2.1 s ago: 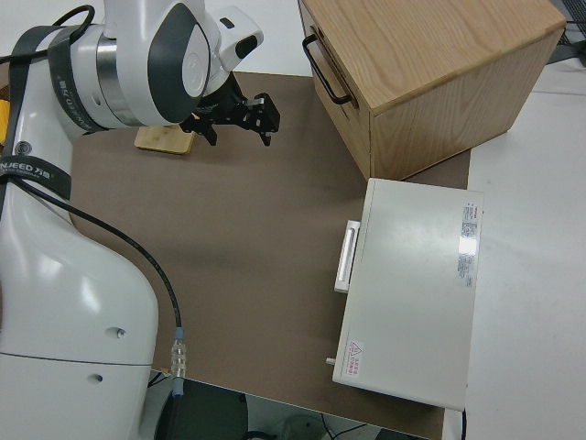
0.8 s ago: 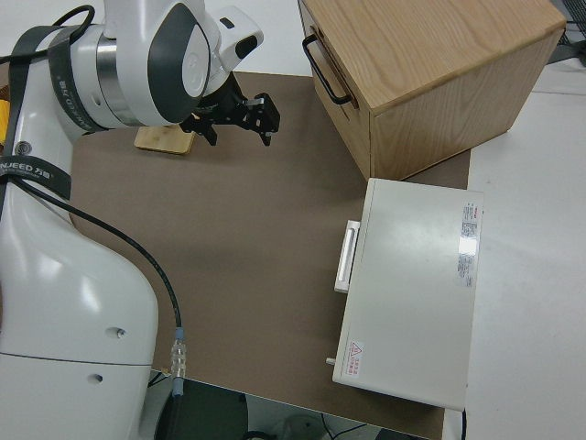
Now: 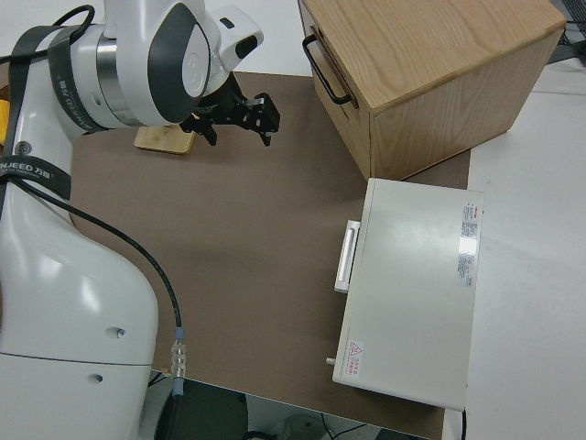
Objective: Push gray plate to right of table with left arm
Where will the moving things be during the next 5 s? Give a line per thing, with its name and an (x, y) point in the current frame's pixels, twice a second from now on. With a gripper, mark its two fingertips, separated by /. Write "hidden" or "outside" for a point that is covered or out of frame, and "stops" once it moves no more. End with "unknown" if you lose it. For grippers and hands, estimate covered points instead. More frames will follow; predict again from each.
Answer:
gray plate: hidden hidden hidden hidden hidden hidden hidden hidden (49, 236) (71, 241) (97, 245)
left gripper: outside outside outside outside outside outside outside outside (22, 240)/(22, 235) (44, 245)/(44, 240) (69, 249)/(69, 244)

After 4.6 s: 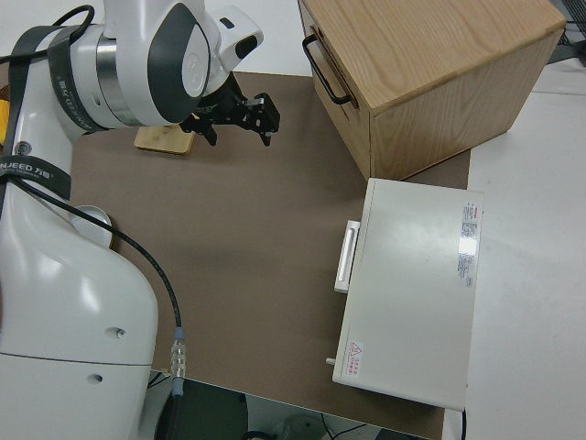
gray plate: (76, 242) (102, 246) (128, 250) (154, 253) (186, 250) (202, 248) (212, 246) stops
left gripper: (49, 247)/(49, 241) (74, 250)/(74, 244) (100, 253)/(100, 247) (126, 256)/(126, 250) (157, 255)/(157, 250) (173, 254)/(173, 249) (183, 253)/(183, 248) (191, 251)/(191, 246) (199, 249)/(199, 244) (172, 236)/(173, 232) (140, 222)/(142, 217)

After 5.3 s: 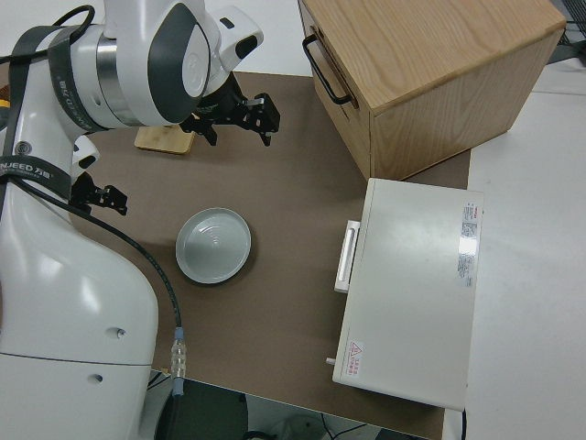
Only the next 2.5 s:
left gripper: (124, 214)/(125, 210) (57, 189)/(59, 184) outside outside outside outside

